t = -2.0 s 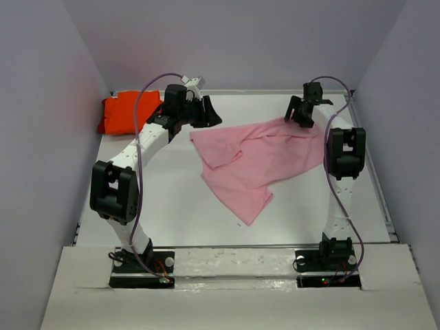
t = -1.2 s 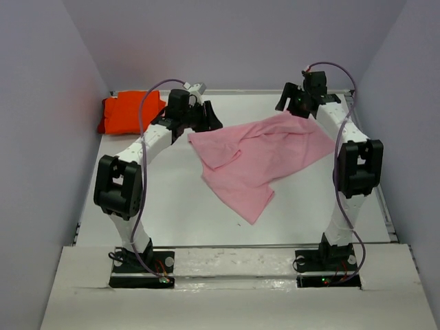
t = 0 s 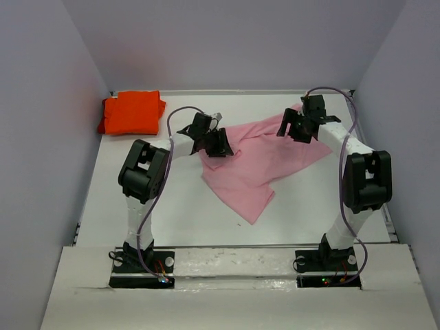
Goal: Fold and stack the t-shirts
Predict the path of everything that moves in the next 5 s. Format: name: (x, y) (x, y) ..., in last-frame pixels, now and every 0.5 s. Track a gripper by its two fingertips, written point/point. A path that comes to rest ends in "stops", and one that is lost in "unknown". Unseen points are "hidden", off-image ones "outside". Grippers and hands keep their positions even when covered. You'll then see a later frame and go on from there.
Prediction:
robot's left gripper: (226, 155)/(234, 154) (226, 143)/(234, 142) (225, 141)/(232, 140) (225, 141)/(233, 141) (225, 141)/(233, 141) (226, 142)/(233, 141) (235, 152)/(243, 153) stops
robot's right gripper: (277, 134)/(293, 139) (290, 128)/(306, 133) (299, 125)/(314, 131) (304, 129)/(316, 134) (307, 130)/(312, 132) (309, 129)/(309, 129) (307, 117)/(307, 117) (299, 121)/(307, 125) (302, 123)/(310, 127) (309, 124)/(319, 127) (311, 121)/(320, 125)

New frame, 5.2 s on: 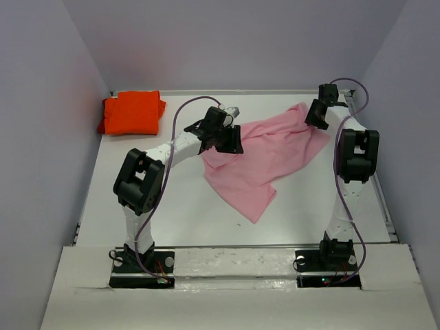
robot's left gripper: (236, 151)/(244, 152) (236, 151)/(244, 152) (236, 151)/(244, 152) (236, 151)/(244, 152) (236, 152)/(244, 152) (236, 152)/(244, 152) (236, 152)/(244, 152) (236, 152)/(244, 152) (236, 151)/(244, 152) (236, 151)/(244, 152) (222, 170)/(231, 169)
robot's right gripper: (310, 124)/(319, 127) (311, 122)/(319, 125) (313, 123)/(315, 124) (311, 122)/(317, 124) (310, 120)/(316, 123) (312, 121)/(312, 121) (308, 120)/(311, 121) (306, 118)/(310, 120) (305, 116)/(309, 118) (306, 117)/(306, 117) (305, 114)/(305, 114)

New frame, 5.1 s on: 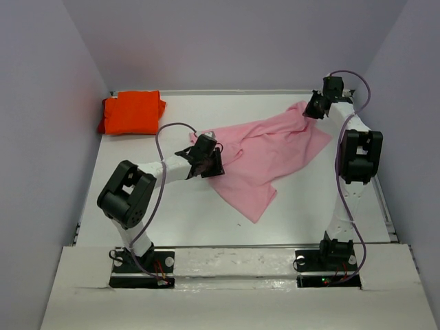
pink t-shirt: (260, 157) (260, 157) (260, 157) (260, 157) (255, 157) (240, 158) (241, 150) (244, 143) (241, 151) (242, 165) (247, 167)
robot's left gripper: (216, 173)/(224, 172) (211, 164)/(220, 162) (212, 167)/(220, 166) (217, 167)/(217, 167) (207, 139)/(207, 139) (177, 111)/(177, 111) (161, 93)/(161, 93) (127, 101)/(127, 101) (119, 71)/(119, 71) (177, 82)/(177, 82) (193, 107)/(193, 107)
robot's right gripper: (303, 114)/(303, 114) (302, 116)/(302, 116) (302, 115)/(302, 115) (302, 115)/(302, 115) (307, 110)/(307, 110) (322, 93)/(322, 93) (339, 87)/(339, 87) (361, 101)/(361, 101) (387, 85)/(387, 85) (332, 104)/(332, 104) (313, 121)/(313, 121)

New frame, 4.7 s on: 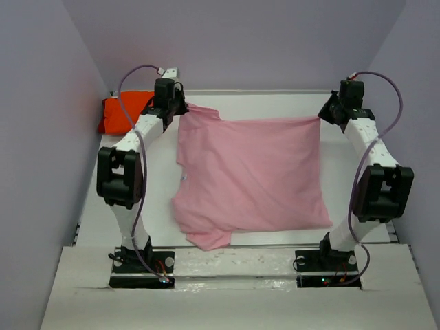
pink t-shirt: (247, 175) (246, 164) (246, 149) (246, 151) (247, 155) (247, 157) (247, 159) (247, 161) (243, 162) (241, 165) (241, 166)
robot's left gripper: (185, 104)/(185, 104) (194, 97)/(194, 97) (192, 84)/(192, 84) (195, 106)/(195, 106) (195, 108)/(195, 108) (197, 120)/(197, 120) (202, 142)/(202, 142) (197, 141)/(197, 141) (194, 113)/(194, 113) (198, 136)/(198, 136) (192, 159)/(202, 151)
robot's right gripper: (321, 113)/(321, 113) (313, 115)/(313, 115) (317, 101)/(317, 101) (315, 113)/(315, 113) (319, 115)/(319, 115) (317, 133)/(317, 133) (314, 153)/(314, 153) (306, 148)/(323, 158) (301, 131)/(317, 141) (291, 129)/(306, 138) (292, 128)/(307, 137)

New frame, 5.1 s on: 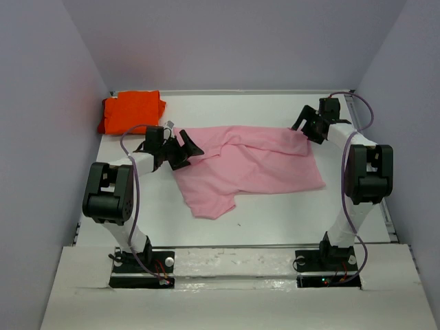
pink t-shirt: (241, 166) (241, 166) (241, 166) (241, 166) (241, 166) (243, 165) (245, 165) (245, 165) (245, 165) (243, 157) (239, 149)
robot's left gripper: (190, 162)/(203, 152) (184, 133)/(199, 124) (188, 133)/(202, 124) (189, 138)/(204, 130) (187, 126)/(203, 119) (187, 132)/(203, 125) (187, 126)/(204, 120) (196, 137)/(213, 131) (191, 143)/(209, 138) (189, 131)/(206, 127) (185, 122)/(202, 117)
robot's right gripper: (292, 128)/(307, 137) (291, 120)/(306, 129) (275, 124)/(289, 132) (273, 132)/(288, 139) (276, 127)/(291, 135) (279, 126)/(294, 134) (280, 126)/(295, 134) (280, 126)/(295, 134) (280, 125)/(295, 134) (279, 119)/(294, 128) (276, 113)/(290, 121)

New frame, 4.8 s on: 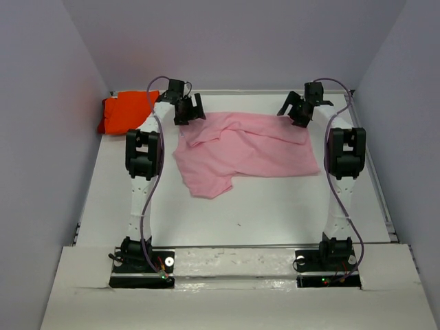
robot's left gripper: (188, 123)/(204, 119) (179, 119)/(197, 114) (179, 117)/(199, 117) (175, 141)/(195, 141) (175, 143)/(195, 142) (177, 143)/(197, 142) (176, 143)/(196, 142) (188, 170)/(205, 165) (186, 189)/(203, 183) (184, 203)/(203, 197) (187, 199)/(206, 193)
robot's right gripper: (278, 115)/(292, 123) (280, 112)/(296, 120) (291, 141)/(307, 149) (305, 160)/(322, 169) (307, 168)/(324, 177) (306, 159)/(320, 168) (312, 166)/(312, 166) (308, 135)/(308, 135) (303, 133)/(303, 133) stops

